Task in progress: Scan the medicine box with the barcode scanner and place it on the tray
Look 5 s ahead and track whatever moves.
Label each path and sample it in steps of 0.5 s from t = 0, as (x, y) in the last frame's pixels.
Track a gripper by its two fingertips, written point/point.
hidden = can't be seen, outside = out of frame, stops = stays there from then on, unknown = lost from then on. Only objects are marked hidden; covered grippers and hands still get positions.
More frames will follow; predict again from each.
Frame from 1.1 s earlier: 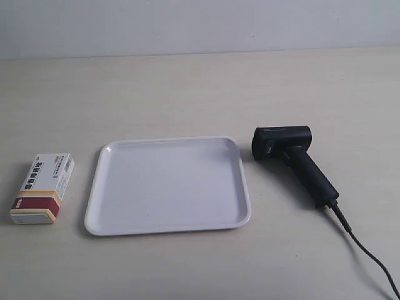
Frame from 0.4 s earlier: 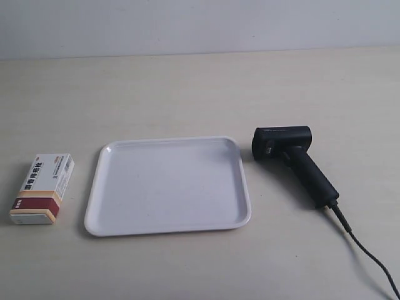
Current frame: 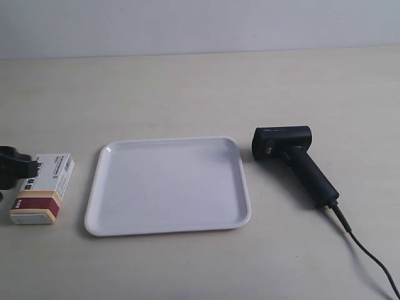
white and red medicine box: (42, 188) (39, 189) (78, 135) (156, 146) (157, 156) (155, 160) (154, 162) (153, 163) (152, 165) (147, 166) (149, 168)
black barcode scanner: (296, 161) (296, 161) (296, 161) (296, 161) (299, 159) (318, 146) (327, 138) (330, 135) (335, 126) (329, 144) (331, 135)
robot's left gripper: outside/(32, 162) (22, 182)/(64, 189) (75, 129)/(99, 150) (162, 130)/(167, 164) (161, 144)/(166, 175) (160, 148)/(163, 180) (158, 151)/(161, 183) (158, 152)/(160, 185) (159, 152)/(160, 186) (154, 157)/(156, 188) (157, 156)/(159, 186)
robot's right gripper: outside outside outside (282, 144)/(335, 135) (276, 159)/(309, 147) (292, 150)/(321, 132) (311, 143)/(341, 121) (306, 139)/(335, 117) (320, 123)/(352, 99) (307, 152)/(335, 130) (313, 137)/(344, 115)

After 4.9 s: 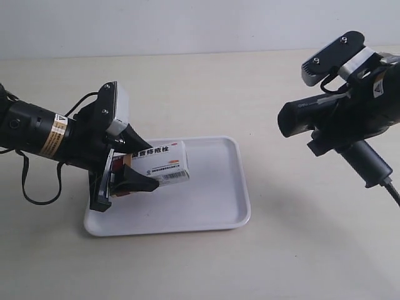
black barcode scanner: (335, 133) (317, 144) (300, 155) (296, 157) stops
robot's left gripper: (157, 156)/(158, 187) (155, 153)/(162, 179) (146, 153)/(163, 191) (138, 94)/(158, 119) (21, 171)/(22, 172) outside outside outside stops
robot's right gripper: (314, 139)/(344, 117) (285, 153)/(314, 139) (276, 157)/(305, 148) (314, 85)/(337, 79) outside outside outside outside outside outside outside

